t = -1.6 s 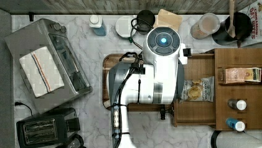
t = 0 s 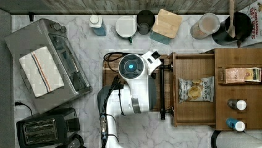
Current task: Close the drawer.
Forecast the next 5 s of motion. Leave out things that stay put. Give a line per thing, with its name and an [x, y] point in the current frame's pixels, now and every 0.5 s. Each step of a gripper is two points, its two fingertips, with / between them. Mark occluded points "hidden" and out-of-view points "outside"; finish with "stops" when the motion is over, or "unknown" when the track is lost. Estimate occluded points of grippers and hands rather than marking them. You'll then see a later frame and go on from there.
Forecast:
wooden drawer with black handle: [193, 89] [193, 89] [193, 89] [193, 89] [199, 89] [214, 89] [226, 89] [232, 89] stops
gripper: [144, 76]/[141, 76] [140, 78]/[137, 78] [141, 86]/[138, 86] [149, 86]/[146, 86] [164, 83]/[161, 83] [181, 85]/[178, 85] [197, 84]/[194, 85] [201, 84]/[197, 84] stops

